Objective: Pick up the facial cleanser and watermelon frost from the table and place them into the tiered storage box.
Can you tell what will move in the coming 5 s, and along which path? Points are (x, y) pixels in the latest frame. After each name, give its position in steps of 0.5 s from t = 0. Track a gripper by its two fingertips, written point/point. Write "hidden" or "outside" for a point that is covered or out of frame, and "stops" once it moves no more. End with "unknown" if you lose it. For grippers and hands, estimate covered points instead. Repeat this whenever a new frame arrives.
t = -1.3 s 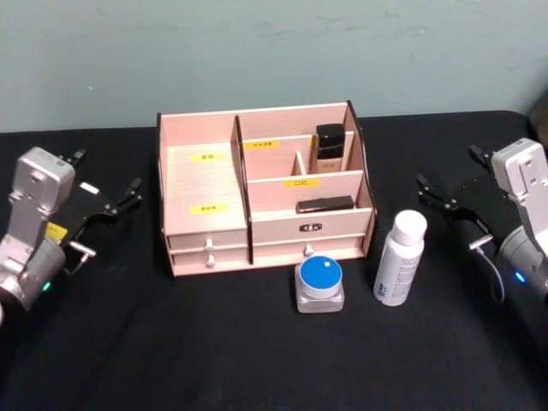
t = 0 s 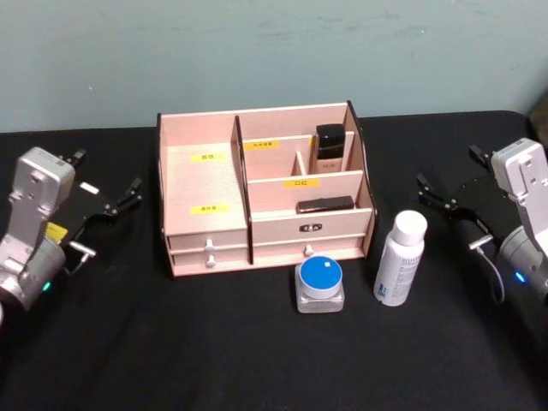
robot's right gripper: (423, 179)/(473, 151) (424, 177)/(474, 149) (436, 161)/(489, 130) (439, 180)/(494, 146) (415, 230)/(464, 190) (408, 246)/(455, 207) (401, 260)/(446, 222) (399, 268)/(442, 232) (392, 269)/(433, 235) (380, 261)/(420, 227) (376, 256)/(416, 223)

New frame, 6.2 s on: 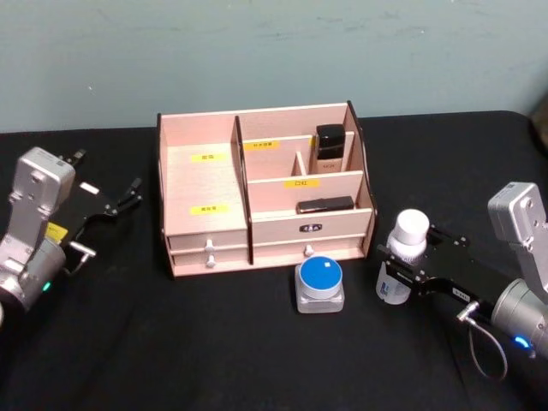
white cleanser bottle: (402, 257) (406, 242) (388, 193) (341, 156) (302, 135) (279, 118) (276, 123) (273, 128) (274, 138) (274, 147) (272, 150)
robot's right gripper: (384, 249)/(408, 229) (386, 238)/(410, 216) (369, 191)/(394, 166) (322, 153)/(347, 128) (283, 130)/(307, 107) (259, 113)/(283, 90) (253, 110)/(276, 88) (252, 122)/(275, 101) (251, 135)/(273, 114) (254, 142)/(276, 122) (253, 146)/(275, 125)

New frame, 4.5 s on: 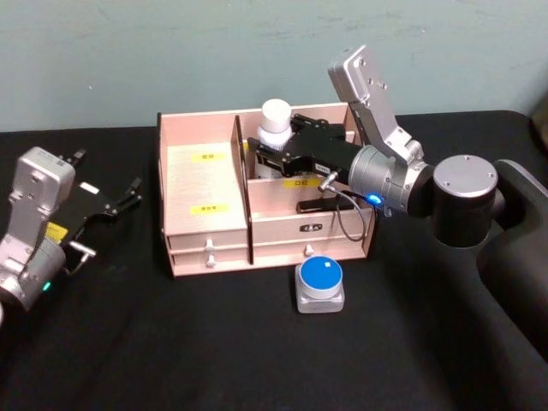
robot's right gripper: (254, 142)/(276, 122) (253, 146)/(275, 125) (249, 148)/(278, 121) (254, 153)/(289, 118) (288, 185)/(323, 146) (317, 267)/(351, 227) (322, 301)/(356, 261) (315, 301)/(347, 261) (310, 301)/(342, 261) (311, 299)/(342, 259) (311, 296)/(342, 256)

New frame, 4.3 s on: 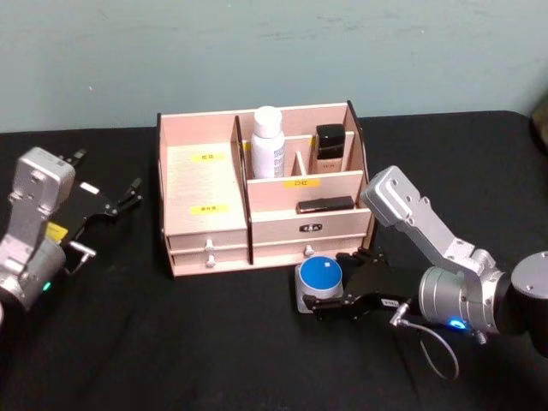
clear jar with blue lid: (319, 285) (319, 285) (319, 285) (319, 285) (318, 282) (317, 279) (303, 262) (271, 232) (240, 212) (214, 195) (210, 190)
robot's right gripper: (310, 301)/(342, 260) (312, 296)/(343, 256) (309, 297)/(340, 257) (310, 295)/(337, 259) (313, 291)/(335, 262) (313, 291)/(335, 262) (302, 273)/(325, 243) (254, 234)/(276, 202) (217, 213)/(239, 182) (207, 200)/(230, 169) (202, 192)/(224, 163)

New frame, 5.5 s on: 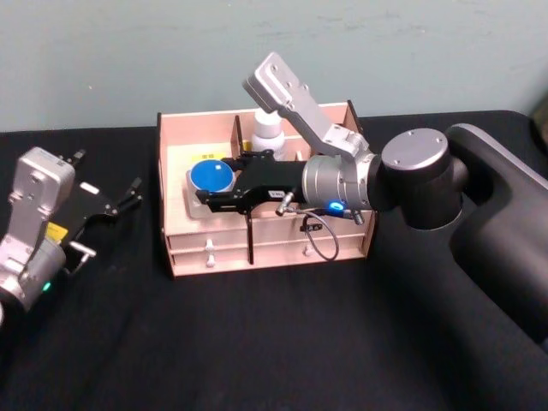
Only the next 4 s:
robot's right gripper: (204, 194)/(226, 166) (203, 198)/(229, 163) (200, 178)/(233, 136) (245, 142)/(289, 100) (349, 107)/(403, 76) (412, 112)/(469, 90) (413, 140)/(467, 120) (414, 145)/(467, 126) (413, 144)/(466, 125)

